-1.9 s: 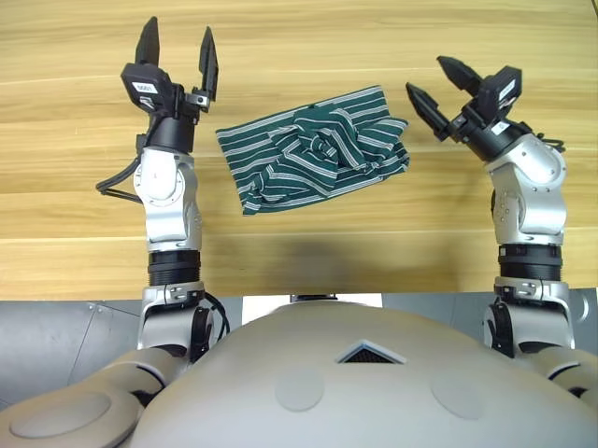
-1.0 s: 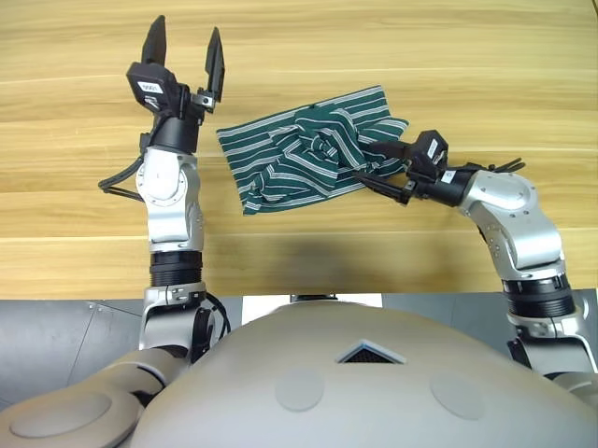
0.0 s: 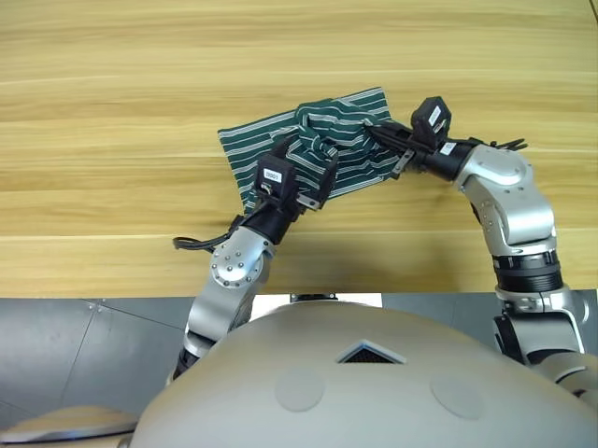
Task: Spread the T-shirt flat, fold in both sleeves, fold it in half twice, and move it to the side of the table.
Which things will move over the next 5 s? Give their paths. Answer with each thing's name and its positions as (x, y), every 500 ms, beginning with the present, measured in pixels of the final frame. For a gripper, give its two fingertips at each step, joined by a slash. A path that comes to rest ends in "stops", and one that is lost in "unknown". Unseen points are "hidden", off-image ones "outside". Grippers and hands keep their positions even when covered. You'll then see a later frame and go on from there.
green striped T-shirt: (310, 149) (310, 149) (310, 149) (310, 149) (311, 152) (299, 172) (301, 175) (300, 176) (300, 178) stops
left gripper: (292, 134)/(336, 155) (303, 155)/(345, 174) (313, 158)/(330, 165) (299, 158)/(305, 160) (257, 167)/(263, 169) (185, 210)/(190, 214) (204, 247)/(219, 268) (171, 155)/(192, 172) (194, 180)/(210, 197) (216, 205)/(227, 222) (240, 220)/(247, 229)
right gripper: (365, 129)/(368, 124) (365, 127)/(368, 124) (360, 125)/(363, 121) (358, 124)/(361, 119) (384, 126)/(386, 120) (431, 158)/(433, 149) (415, 180)/(417, 170) (418, 188)/(420, 176) (414, 189)/(416, 179) (411, 191)/(413, 181) (408, 190)/(411, 181)

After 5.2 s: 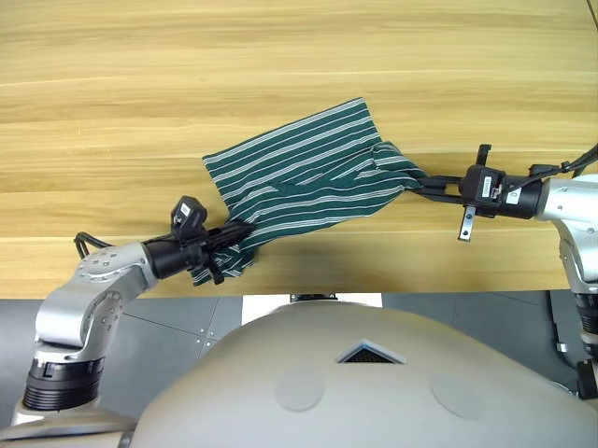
left gripper: (250, 223)/(256, 227) (253, 217)/(257, 221) (272, 236)/(275, 241) (230, 189)/(246, 213) (214, 174)/(237, 203) (224, 194)/(244, 215) (234, 209)/(243, 219) outside outside outside outside

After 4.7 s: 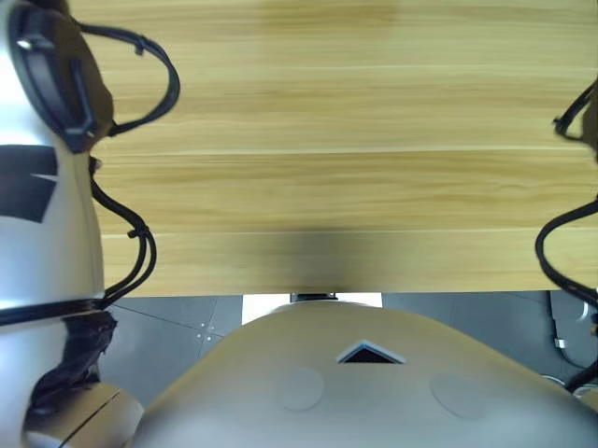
left gripper: outside outside (250, 208)/(249, 222) (216, 196)/(226, 209) (210, 172)/(222, 176) (218, 159)/(225, 162) (216, 150)/(223, 154) (196, 131)/(203, 132) (212, 136)/(220, 137) (227, 143)/(234, 146) (231, 138)/(236, 142)
right gripper: outside outside (444, 205)/(446, 184) (432, 197)/(439, 161) (424, 172)/(434, 133) (422, 173)/(431, 134) (421, 176)/(429, 136) (418, 174)/(427, 135) stops

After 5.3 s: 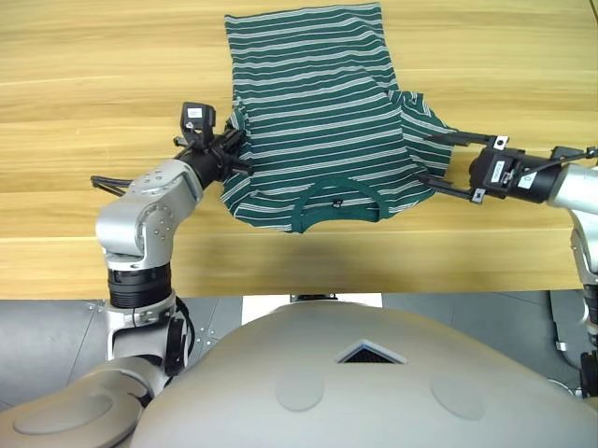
left gripper: (239, 130)/(245, 133) (264, 125)/(269, 129) (280, 109)/(286, 114) (303, 94)/(310, 100) (167, 89)/(192, 90) (222, 163)/(243, 171) (235, 154)/(256, 165) (247, 145)/(269, 159) (270, 158)/(295, 177) (282, 162)/(306, 180) (285, 163)/(310, 181)
right gripper: (413, 176)/(423, 138) (406, 182)/(417, 144) (400, 184)/(411, 149) (394, 184)/(406, 150) (396, 183)/(406, 149) (406, 164)/(421, 127) (426, 162)/(442, 132) (446, 160)/(463, 137) (443, 145)/(468, 132) (443, 143)/(452, 137) (425, 144)/(429, 139)

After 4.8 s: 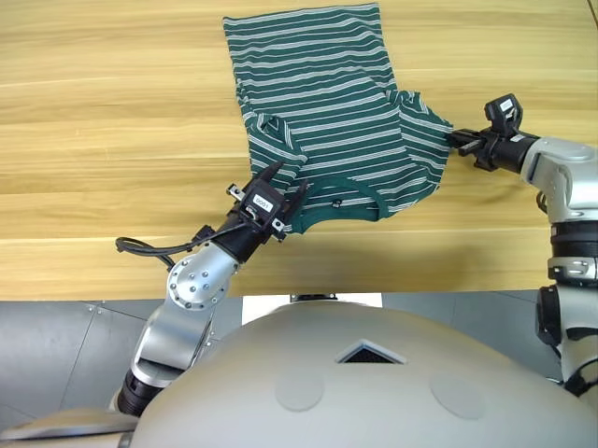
green striped T-shirt: (329, 120) (320, 119) (321, 119) (321, 119) (321, 119) (320, 119) (321, 123) (326, 136) (329, 111) (315, 89) (304, 89)
left gripper: (283, 161)/(307, 179) (289, 164)/(313, 185) (264, 150)/(293, 189) (271, 173)/(288, 210) (277, 196)/(283, 230) (272, 205)/(274, 214) (267, 212)/(268, 218) (262, 196)/(263, 203) (256, 95)/(258, 102) (221, 38)/(242, 51) (196, 13)/(231, 31)
right gripper: (446, 139)/(450, 133) (394, 152)/(397, 147) (416, 183)/(419, 155) (419, 184)/(420, 161) (421, 185)/(420, 168) (414, 181)/(413, 175) (419, 187)/(418, 182) (444, 176)/(443, 169) (421, 94)/(419, 88) (371, 55)/(381, 29) (339, 52)/(357, 12)

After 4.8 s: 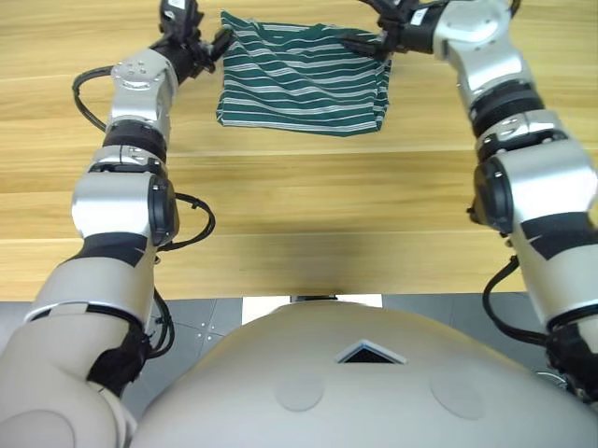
green striped T-shirt: (305, 77) (304, 107) (303, 136) (302, 165) (274, 149) (260, 135) (266, 147) (273, 152) (280, 157) (284, 160) (295, 164)
left gripper: (196, 13)/(231, 31) outside outside outside outside outside outside outside outside (248, 221)/(247, 234) (252, 220)/(252, 227)
right gripper: (338, 40)/(357, 0) (340, 71)/(356, 31) (343, 101)/(356, 62) (345, 132)/(355, 92) (280, 132)/(289, 95) (263, 133)/(267, 93) (287, 198)/(289, 163) (309, 210)/(309, 177) (332, 222)/(330, 191) (343, 224)/(341, 204) (359, 220)/(358, 212)

